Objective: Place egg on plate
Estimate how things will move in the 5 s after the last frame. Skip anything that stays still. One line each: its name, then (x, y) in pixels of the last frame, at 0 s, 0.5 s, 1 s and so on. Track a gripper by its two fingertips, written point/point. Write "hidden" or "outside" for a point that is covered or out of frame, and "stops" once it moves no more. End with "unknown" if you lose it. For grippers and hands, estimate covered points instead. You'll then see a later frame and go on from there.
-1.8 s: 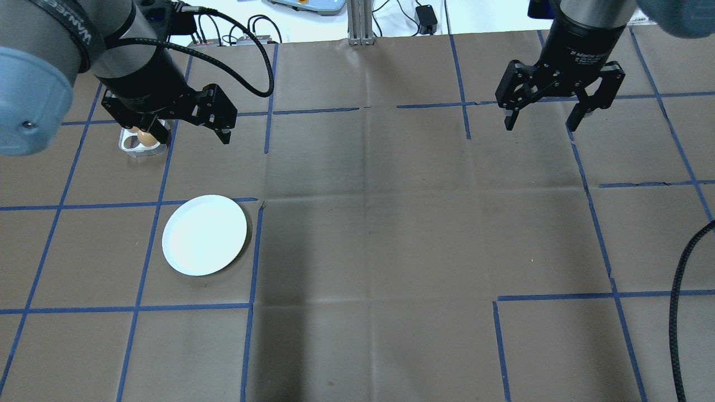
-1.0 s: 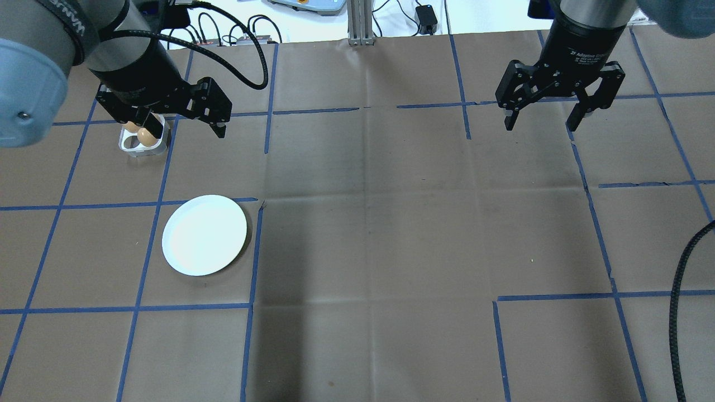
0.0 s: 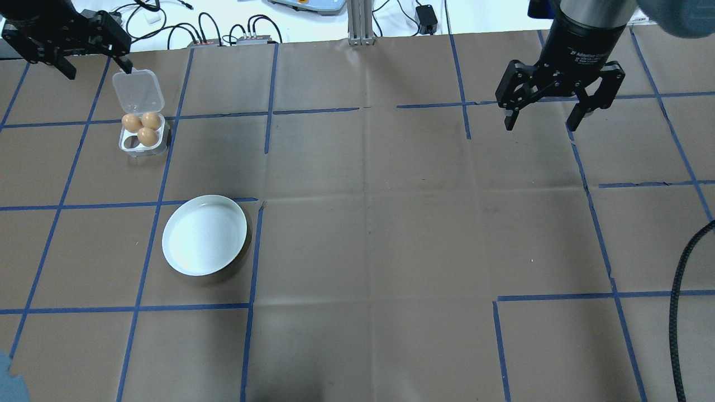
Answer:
brown egg: (146, 136) (146, 136) (146, 136) (146, 136) (146, 136) (146, 136) (146, 136) (143, 136) (135, 129) (135, 135) (149, 160)
robot's left gripper: (75, 75)/(128, 70) (61, 67)/(108, 64) (89, 95)/(129, 94) (110, 125)/(146, 125) (121, 138)/(157, 138) (125, 137)/(159, 137) (134, 139)/(157, 139) (142, 138)/(149, 138) (137, 131)/(142, 131) (117, 124)/(122, 124) (155, 165)/(160, 165)

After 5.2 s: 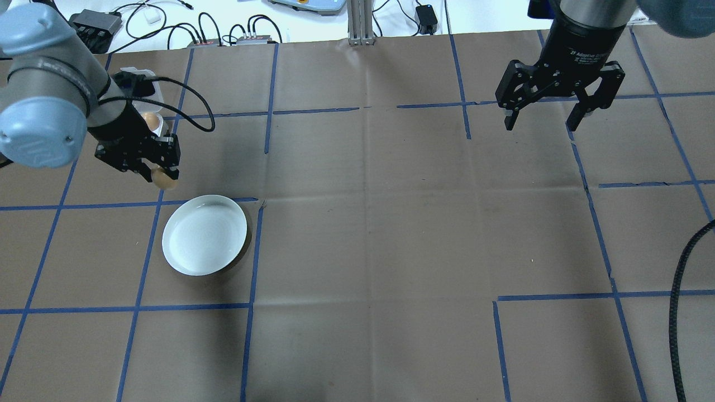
brown egg: (161, 178) (195, 226) (200, 227) (201, 211) (197, 213) (192, 211) stops
robot's left gripper: (170, 191)/(174, 191) (187, 228)/(205, 226) (175, 227)/(215, 223) (155, 202)/(199, 198) (135, 161)/(179, 158) (107, 111)/(148, 110) (84, 98)/(121, 107) (78, 92)/(104, 114) (98, 80)/(107, 110) (116, 85)/(117, 115) (126, 94)/(127, 122)

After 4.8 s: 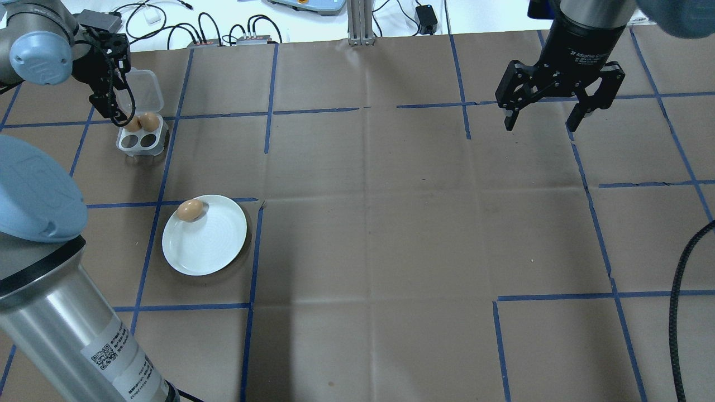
brown egg: (131, 122) (131, 122) (131, 122) (131, 122) (131, 122) (131, 122) (131, 124) (125, 119) (112, 108) (114, 131) (159, 180)
robot's left gripper: (122, 90)/(123, 119) (129, 97)/(129, 125) (130, 102)/(131, 130) (129, 108)/(130, 135) (129, 114)/(129, 138) (130, 118)/(131, 136) (131, 121)/(131, 134) (126, 117)/(126, 127) (104, 101)/(105, 112) (107, 127)/(112, 136) (155, 182)/(168, 187)

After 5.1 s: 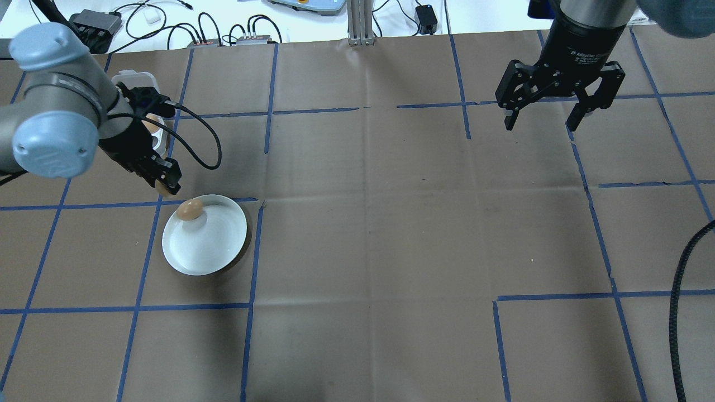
brown egg: (164, 185) (201, 213) (210, 218) (199, 239) (192, 246) stops
robot's left gripper: (162, 187)/(175, 192) (193, 214)/(214, 216) (186, 210)/(224, 213) (167, 185)/(209, 187) (140, 155)/(186, 151) (103, 100)/(146, 95) (112, 84)/(150, 83) (130, 116)/(165, 116) (132, 124)/(162, 125) (136, 124)/(156, 125) (143, 125)/(150, 125)

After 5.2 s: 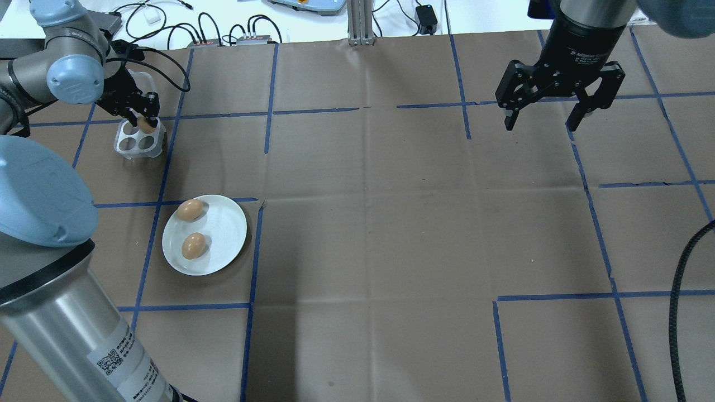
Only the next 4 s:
brown egg: (145, 123) (129, 111) (125, 123) (166, 179) (201, 215) (213, 211) (216, 206) stops
robot's left gripper: (146, 124)/(147, 124) (131, 112)/(131, 112) (124, 121)/(124, 121) (178, 192)/(178, 192) (189, 230)/(222, 227) (182, 214)/(222, 211) (150, 177)/(197, 171) (149, 162)/(204, 154) (152, 144)/(210, 136)

